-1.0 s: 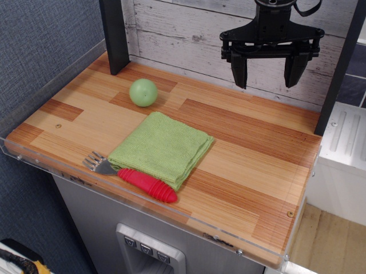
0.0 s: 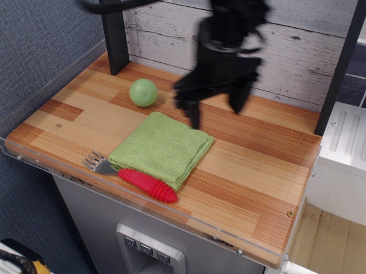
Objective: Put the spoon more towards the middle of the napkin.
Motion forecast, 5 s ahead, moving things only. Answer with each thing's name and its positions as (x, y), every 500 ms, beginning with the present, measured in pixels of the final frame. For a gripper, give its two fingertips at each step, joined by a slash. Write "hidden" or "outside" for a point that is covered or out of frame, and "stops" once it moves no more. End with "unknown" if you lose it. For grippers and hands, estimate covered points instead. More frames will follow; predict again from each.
red-handled fork: (133, 179) (133, 179) (133, 179) (133, 179) (133, 179) (133, 179) (133, 179) (133, 179) (134, 179) (135, 163) (136, 147)
black robot gripper: (196, 128)/(237, 113) (154, 148)/(186, 124) (132, 180)/(161, 154) (130, 185)/(153, 161) (131, 189)/(150, 168) (133, 192)/(150, 174) (134, 192)/(150, 175) (137, 194)/(152, 178) (137, 194)/(152, 178) (138, 177)/(153, 161) (140, 160)/(154, 144)

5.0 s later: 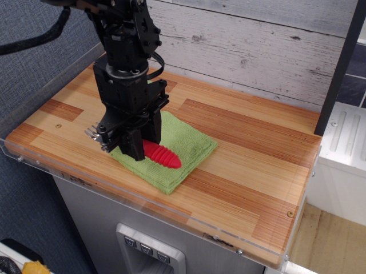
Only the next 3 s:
red-handled fork: (136, 147) (150, 140) (161, 137) (160, 143) (161, 148) stops
black robot gripper: (140, 160)/(154, 144) (154, 153)/(168, 138) (164, 150)/(178, 136) (161, 153)/(177, 137) (152, 147)/(179, 121) (140, 110)/(174, 96) (129, 74)/(170, 71)

